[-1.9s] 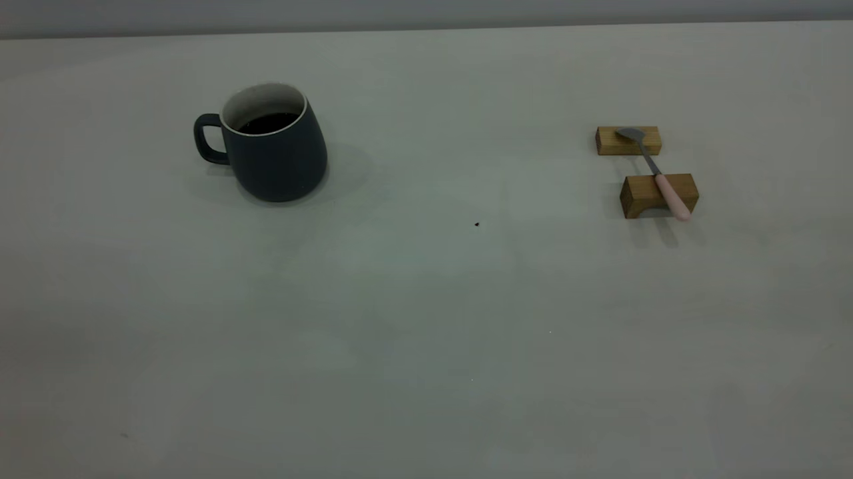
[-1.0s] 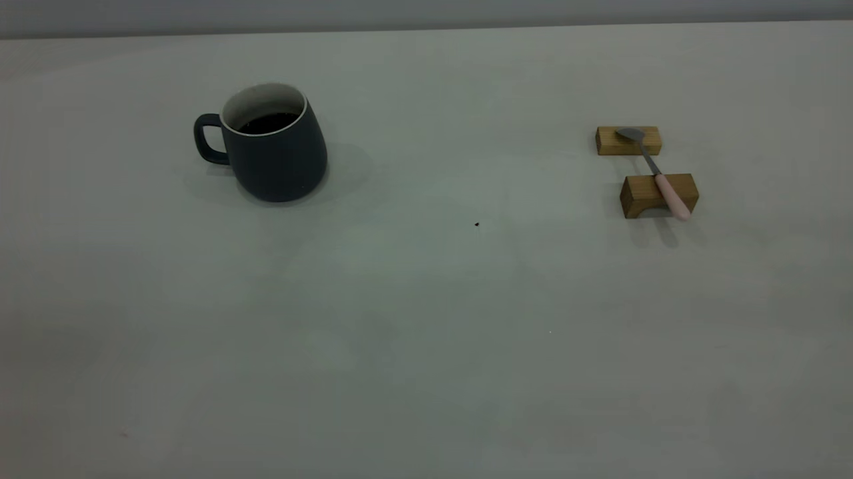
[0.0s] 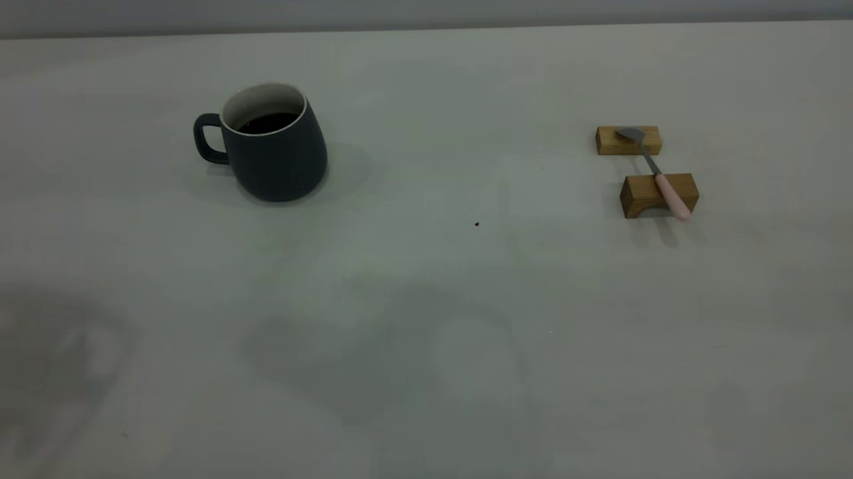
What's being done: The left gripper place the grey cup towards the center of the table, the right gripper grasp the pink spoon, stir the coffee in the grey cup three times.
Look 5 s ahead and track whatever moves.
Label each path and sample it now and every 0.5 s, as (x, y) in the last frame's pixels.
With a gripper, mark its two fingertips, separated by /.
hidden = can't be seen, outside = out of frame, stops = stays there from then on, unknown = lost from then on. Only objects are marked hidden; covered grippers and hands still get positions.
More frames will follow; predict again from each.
dark grey cup of coffee: (268, 142) (268, 142) (289, 143) (343, 145) (391, 146) (407, 146) (424, 146) stops
robot's left gripper: outside (60, 23)/(84, 55) (182, 101)/(179, 128) (254, 125)/(246, 155) (367, 124)/(364, 156) (324, 80)/(325, 109) outside outside outside outside outside

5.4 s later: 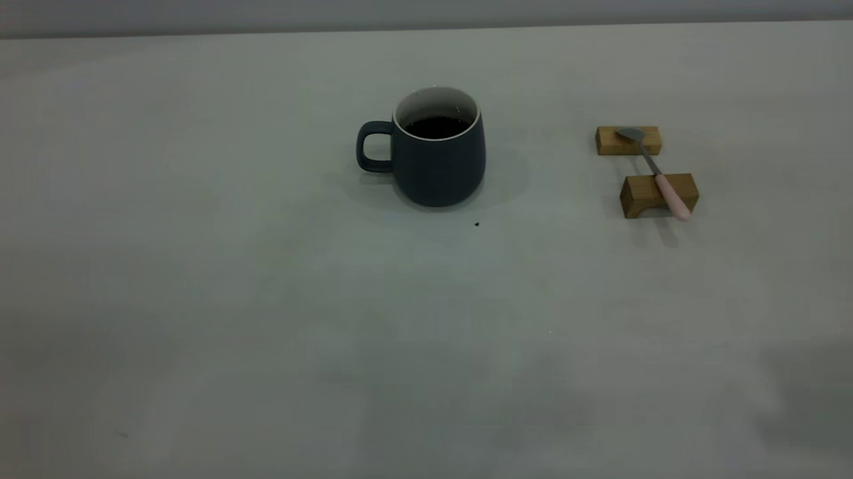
pink-handled spoon: (656, 173) (656, 173) (656, 173) (656, 173) (656, 173) hidden hidden hidden hidden hidden (439, 82)
robot's right gripper: outside (790, 96)/outside (667, 162)/(722, 160) (664, 197)/(718, 194) (660, 225)/(711, 222) (680, 218)/(691, 217) (569, 95)/(581, 100) outside outside (413, 10)/(410, 19) (411, 38)/(409, 46)

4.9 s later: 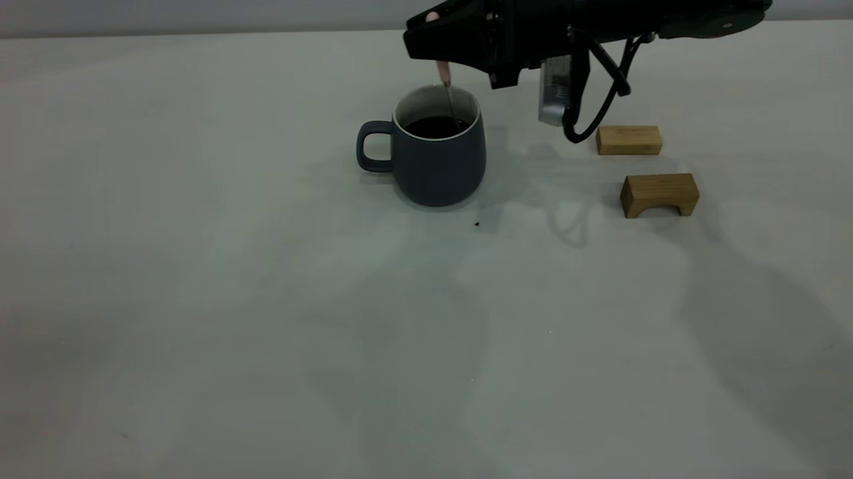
pink-handled spoon: (446, 80) (420, 74) (441, 94) (442, 91) (440, 89) (434, 89) (424, 87) (425, 91) (425, 94) (419, 108) (416, 114)
robot's right gripper: (418, 36)/(416, 43) (382, 21)/(381, 29) (425, 55)/(424, 64) (378, 27)/(377, 36) (427, 42)/(427, 52) (378, 34)/(377, 42) (416, 38)/(414, 46) (443, 41)/(444, 69) (533, 93)/(592, 134) outside outside

